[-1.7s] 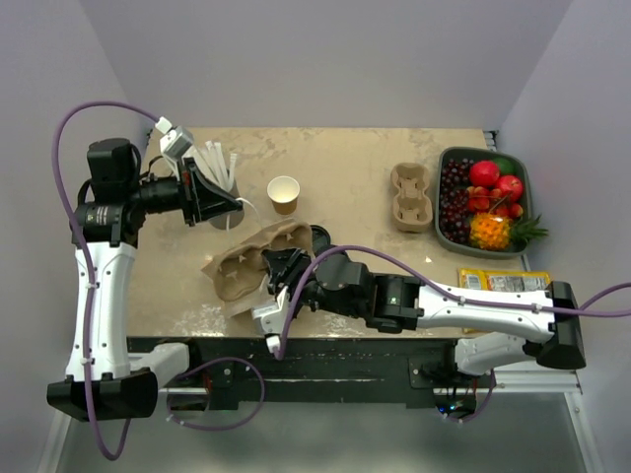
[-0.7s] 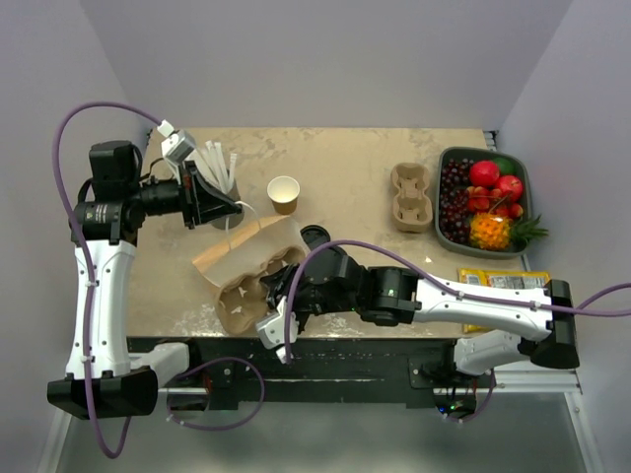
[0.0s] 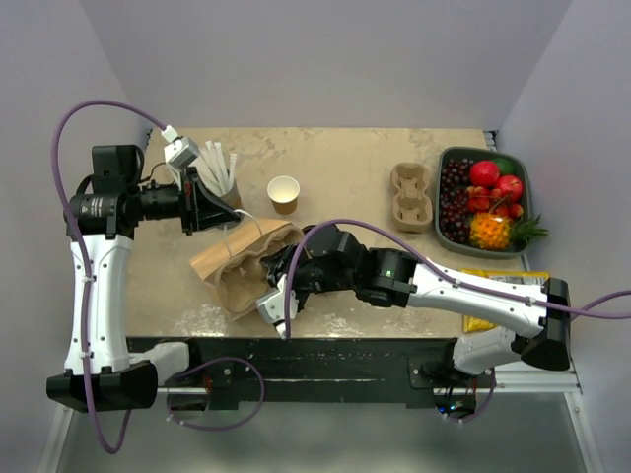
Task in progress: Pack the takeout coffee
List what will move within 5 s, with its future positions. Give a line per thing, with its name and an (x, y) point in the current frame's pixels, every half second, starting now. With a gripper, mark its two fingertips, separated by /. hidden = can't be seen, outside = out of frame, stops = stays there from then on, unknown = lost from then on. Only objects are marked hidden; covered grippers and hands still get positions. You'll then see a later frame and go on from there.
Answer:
brown paper bag: (246, 266) (243, 261) (242, 258) (243, 256) (244, 255) (244, 253) (243, 250) (242, 248) (240, 248) (238, 248) (235, 250)
cardboard cup carrier: (257, 275) (261, 270) (265, 266) (266, 262) (267, 258) (267, 254) (271, 252) (274, 251) (279, 245) (277, 242) (269, 246)
robot's left gripper: (240, 214)/(240, 214) (240, 214)/(240, 214) (240, 212)/(240, 212) (240, 212)/(240, 212) (241, 212)/(241, 212) (241, 212)/(241, 212) (241, 212)/(241, 212) (241, 212)/(241, 212) (241, 211)/(241, 211) (243, 203)/(243, 203) (245, 197)/(245, 197)
robot's right gripper: (266, 275)/(260, 263) (269, 274)/(262, 264) (274, 269)/(266, 259) (266, 269)/(257, 260) (271, 258)/(264, 249) (272, 259)/(265, 249) (278, 256)/(271, 247) (277, 253)/(270, 244) (282, 247)/(275, 238) (280, 244)/(273, 235) (271, 250)/(263, 242)

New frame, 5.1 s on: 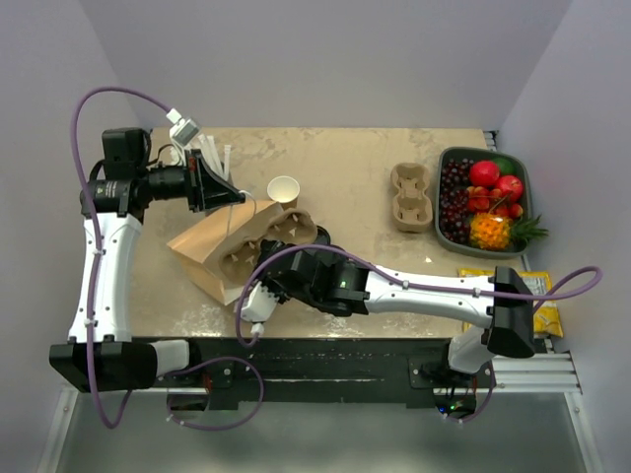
brown paper bag: (235, 250) (243, 249) (243, 254) (235, 263) (238, 265) (240, 266) (241, 264) (247, 260) (253, 256) stops
cardboard cup carrier: (268, 246) (261, 254) (257, 264) (249, 268) (242, 266) (239, 269) (237, 266) (246, 261) (258, 259) (260, 263) (258, 256)
robot's right gripper: (270, 251)/(262, 243) (262, 258)/(254, 250) (262, 270)/(254, 260) (256, 273)/(248, 263) (245, 265)/(238, 254) (247, 273)/(239, 261) (241, 274)/(234, 262) (252, 271)/(246, 258) (265, 261)/(259, 248) (270, 268)/(264, 256) (258, 258)/(251, 246)

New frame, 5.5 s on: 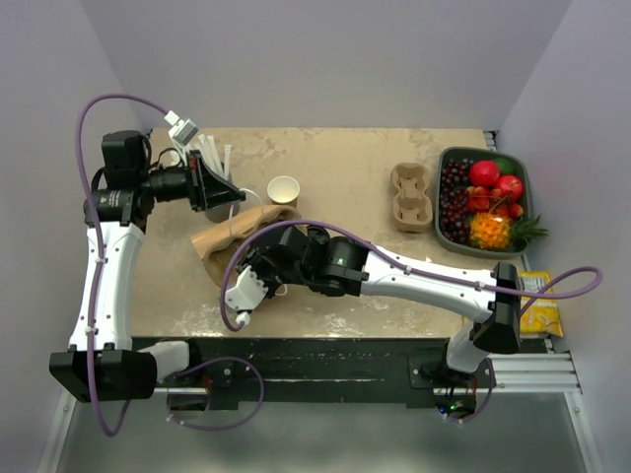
brown paper bag: (249, 250) (250, 247) (251, 244) (253, 244) (253, 240) (251, 237) (251, 239) (255, 244) (258, 247) (255, 245) (252, 241)
cardboard cup carrier: (254, 247) (262, 244) (267, 241) (270, 240) (272, 237) (264, 237) (254, 240) (249, 239) (248, 240) (248, 230) (252, 233)
robot's left gripper: (245, 194)/(245, 194) (244, 192)/(244, 192) (244, 191)/(244, 191) (243, 189)/(243, 189) (242, 179)/(242, 179) (244, 179)/(244, 179) (240, 173)/(240, 173) (243, 180)/(243, 180) (247, 192)/(247, 192) (246, 187)/(246, 187) (246, 180)/(246, 180)
robot's right gripper: (259, 252)/(252, 242) (266, 248)/(258, 237) (273, 244)/(265, 233) (275, 247)/(268, 236) (281, 241)/(274, 231) (266, 243)/(257, 234) (255, 244)/(246, 234) (256, 242)/(250, 229) (249, 248)/(244, 232) (254, 244)/(249, 229) (258, 242)/(253, 229)

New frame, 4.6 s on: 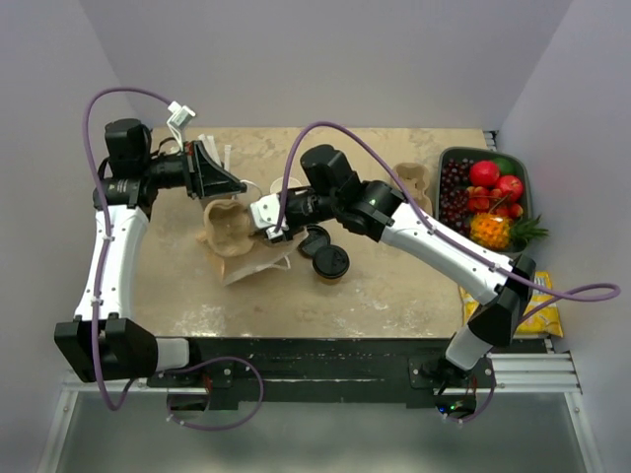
brown paper bag: (254, 244) (252, 240) (252, 235) (254, 230) (255, 226) (250, 234) (252, 253) (263, 260) (268, 256) (275, 256) (288, 258)
cardboard cup carrier: (248, 226) (253, 236) (259, 241) (266, 237) (265, 233) (251, 240) (250, 256) (263, 258) (268, 250) (273, 244) (283, 241)
coffee cup with black lid: (330, 264) (330, 264) (330, 264) (330, 264) (330, 264) (330, 264) (330, 264) (332, 264) (333, 264) (343, 261) (357, 258)
robot's left gripper: (246, 186)/(246, 186) (246, 178)/(246, 178) (245, 174)/(245, 174) (244, 169)/(244, 169) (246, 175)/(246, 175) (245, 169)/(245, 169) (241, 194)/(241, 194) (248, 196)/(248, 196) (240, 181)/(240, 181) stops
robot's right gripper: (254, 232)/(249, 218) (258, 241)/(252, 228) (266, 244)/(259, 232) (272, 241)/(265, 230) (273, 232)/(267, 221) (253, 246)/(245, 234) (252, 259)/(245, 246) (267, 260)/(262, 248) (265, 251)/(261, 238) (274, 249)/(269, 236) (286, 243)/(282, 230)

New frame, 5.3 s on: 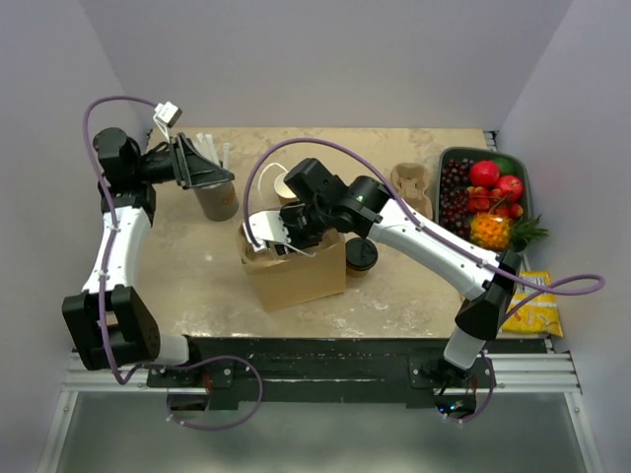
cardboard cup carrier: (289, 243) (289, 243) (289, 242) (289, 243) (290, 243) (291, 245) (293, 246) (293, 249) (292, 255) (292, 260) (296, 265)
robot's left gripper: (233, 175)/(231, 174) (199, 139)/(220, 155) (196, 208)/(224, 207) (212, 223)/(234, 217) (218, 223)/(238, 215) (215, 222)/(240, 218) (211, 219)/(236, 219) (221, 204)/(242, 206) (217, 187)/(239, 189) (221, 190)/(241, 194) (221, 195)/(241, 199)
robot's right gripper: (289, 243)/(284, 230) (289, 243)/(285, 230) (288, 242)/(285, 229) (290, 243)/(287, 230) (289, 243)/(287, 230) (289, 241)/(287, 228) (292, 240)/(289, 227) (297, 249)/(293, 237) (293, 257)/(288, 246) (294, 268)/(290, 258) (299, 272)/(295, 261)

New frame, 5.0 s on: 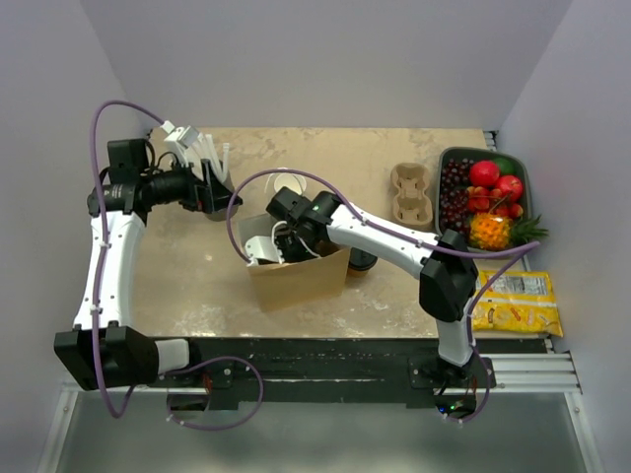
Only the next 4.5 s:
brown paper bag: (295, 261) (296, 262) (294, 265) (296, 270) (296, 270) (293, 263) (286, 225) (285, 241) (280, 242) (278, 236)
cardboard cup carrier: (296, 265) (297, 268) (297, 270) (298, 274) hidden hidden (283, 236) (281, 254) (274, 251) (267, 242)
robot's left gripper: (221, 194)/(241, 199) (220, 194)/(241, 200) (219, 195)/(240, 201) (233, 199)/(252, 207) (240, 211)/(254, 223) (254, 221)/(260, 225) (253, 202)/(253, 202) (252, 213)/(252, 213) (248, 214)/(248, 214) (245, 229)/(245, 229)
robot's right gripper: (299, 272)/(295, 261) (302, 279)/(297, 267) (301, 280)/(293, 254) (295, 268)/(287, 239) (291, 260)/(283, 229) (283, 247)/(276, 214) (311, 186)/(324, 143) (351, 199)/(367, 172) (358, 211)/(372, 181) (372, 255)/(370, 220)

